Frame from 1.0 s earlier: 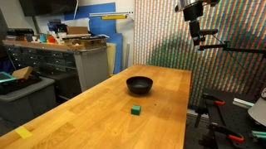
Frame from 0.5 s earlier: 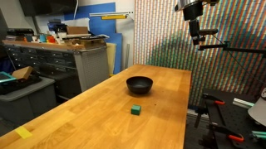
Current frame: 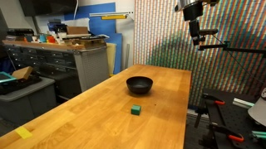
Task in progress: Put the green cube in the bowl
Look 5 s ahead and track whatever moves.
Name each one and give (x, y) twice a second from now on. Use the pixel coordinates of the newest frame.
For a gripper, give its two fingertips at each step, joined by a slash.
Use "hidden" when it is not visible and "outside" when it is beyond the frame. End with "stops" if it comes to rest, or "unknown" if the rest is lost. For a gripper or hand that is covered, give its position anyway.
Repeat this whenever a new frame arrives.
green cube: (136, 110) (136, 110) (136, 110) (136, 110) (136, 110) (136, 110) (136, 110) (136, 110) (136, 110) (136, 110) (131, 99)
gripper: (197, 42)/(196, 45) (191, 44)/(189, 47) (180, 51)/(178, 55) (167, 61)/(166, 68) (153, 70)/(150, 77) (143, 84)/(137, 93) (138, 95)/(131, 105) (138, 102)/(131, 112) (138, 108)/(134, 114) (137, 110)/(134, 114) (133, 102)/(129, 106)

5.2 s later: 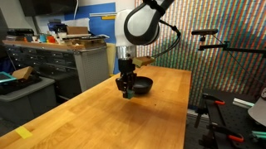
green cube: (129, 94) (129, 79) (132, 78) (134, 79) (136, 80) (137, 82) (138, 84) (138, 87) stops
gripper: (130, 95)/(126, 98) (130, 79)/(126, 81) (134, 74)/(130, 75) (138, 77)/(133, 78) (138, 80)/(133, 82) (138, 83)/(134, 84) (140, 85)/(135, 86) (141, 82)/(131, 85) (141, 80)/(130, 82) (144, 79)/(133, 82) (152, 80)/(142, 83)

